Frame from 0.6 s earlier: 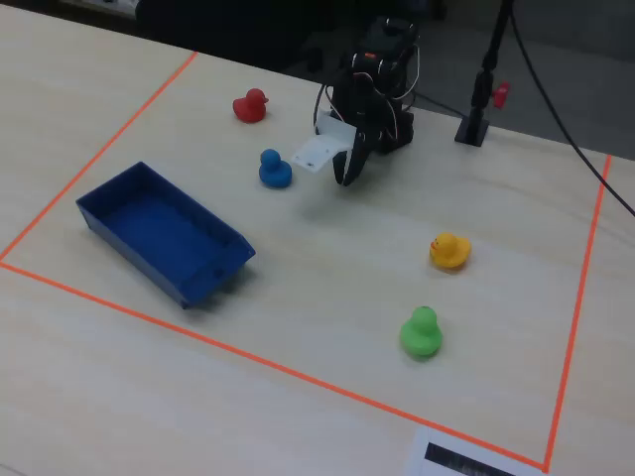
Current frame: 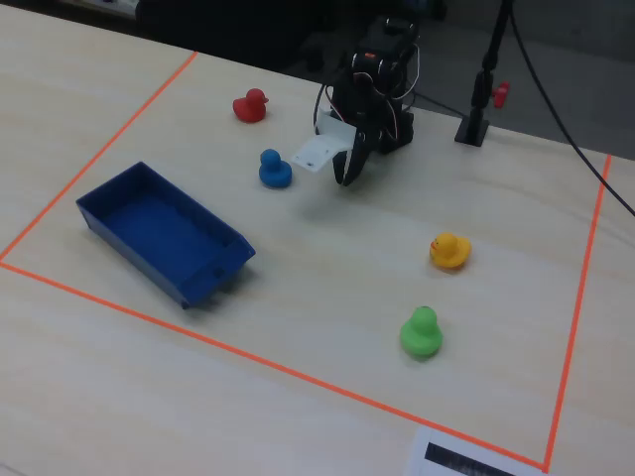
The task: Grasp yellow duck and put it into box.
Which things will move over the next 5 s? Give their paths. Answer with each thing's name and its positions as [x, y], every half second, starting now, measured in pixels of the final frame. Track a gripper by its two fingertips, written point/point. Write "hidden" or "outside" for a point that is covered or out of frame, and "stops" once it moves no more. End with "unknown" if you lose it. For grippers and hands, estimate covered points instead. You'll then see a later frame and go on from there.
gripper: [342, 186]/[342, 186] [342, 186]/[342, 186] [342, 187]/[346, 189] [340, 180]/[345, 182] [351, 151]/[385, 159] [402, 172]/[459, 175] [419, 190]/[476, 193] [406, 207]/[461, 213] [405, 216]/[459, 224] [414, 220]/[469, 227] [424, 229]/[477, 237]

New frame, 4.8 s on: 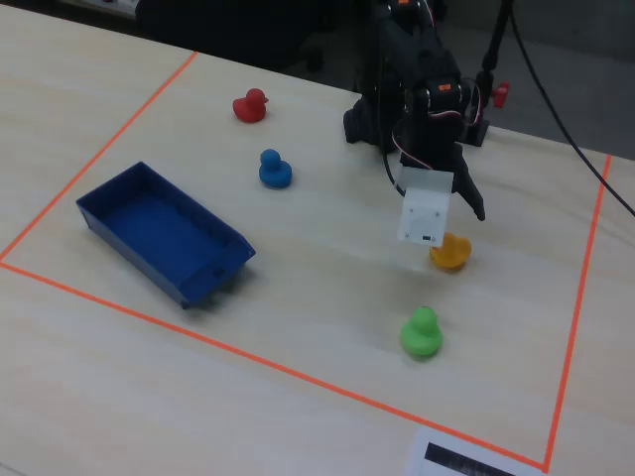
yellow rubber duck: [449, 252] [449, 252] [449, 252] [436, 241] [367, 187] [297, 133] [243, 122] [210, 174] [180, 221] [165, 242] [164, 245]
gripper: [422, 222]/[475, 229] [429, 233]/[483, 241] [431, 243]/[484, 252] [431, 250]/[453, 255] [432, 249]/[439, 250] [347, 154]/[353, 155] [232, 122]/[234, 124] [203, 166]/[205, 168] [173, 214]/[175, 217] [158, 214]/[166, 229] [320, 185]/[320, 185]

